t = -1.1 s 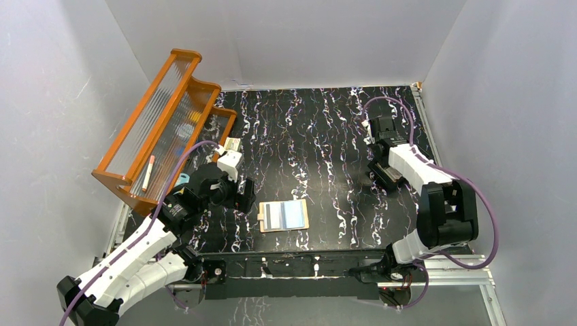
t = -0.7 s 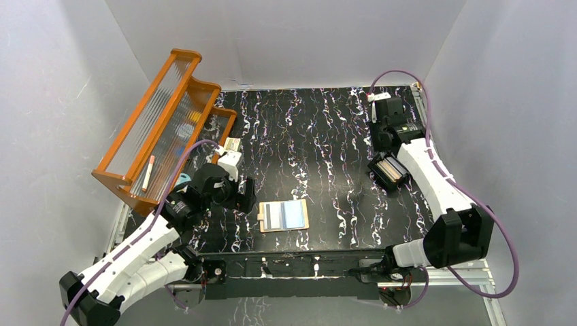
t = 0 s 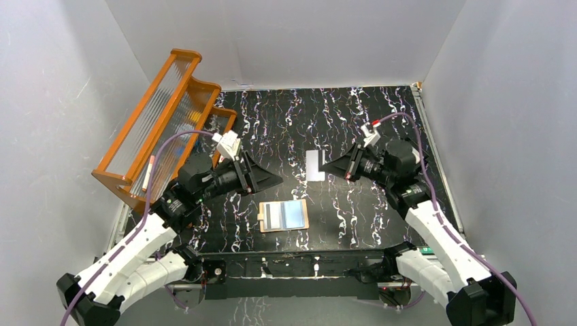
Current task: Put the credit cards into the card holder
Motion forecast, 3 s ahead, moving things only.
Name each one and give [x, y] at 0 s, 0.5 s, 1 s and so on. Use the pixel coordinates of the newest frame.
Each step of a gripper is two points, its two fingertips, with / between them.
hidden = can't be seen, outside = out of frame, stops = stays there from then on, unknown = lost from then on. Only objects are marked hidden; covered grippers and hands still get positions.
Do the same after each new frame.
grey credit card with black stripe: [316, 166] [294, 175] [291, 181] [282, 197] [276, 209] [274, 213] [273, 214]
robot's left gripper: [273, 181]/[283, 178] [287, 175]/[292, 172] [288, 177]/[288, 177] [280, 193]/[281, 192] [272, 210]/[274, 210] stops
robot's right gripper: [321, 167]/[321, 167] [301, 175]/[301, 175] [301, 178]/[303, 179] [310, 189]/[315, 191] [304, 206]/[310, 208] [298, 215]/[303, 216] [297, 215]/[302, 216]

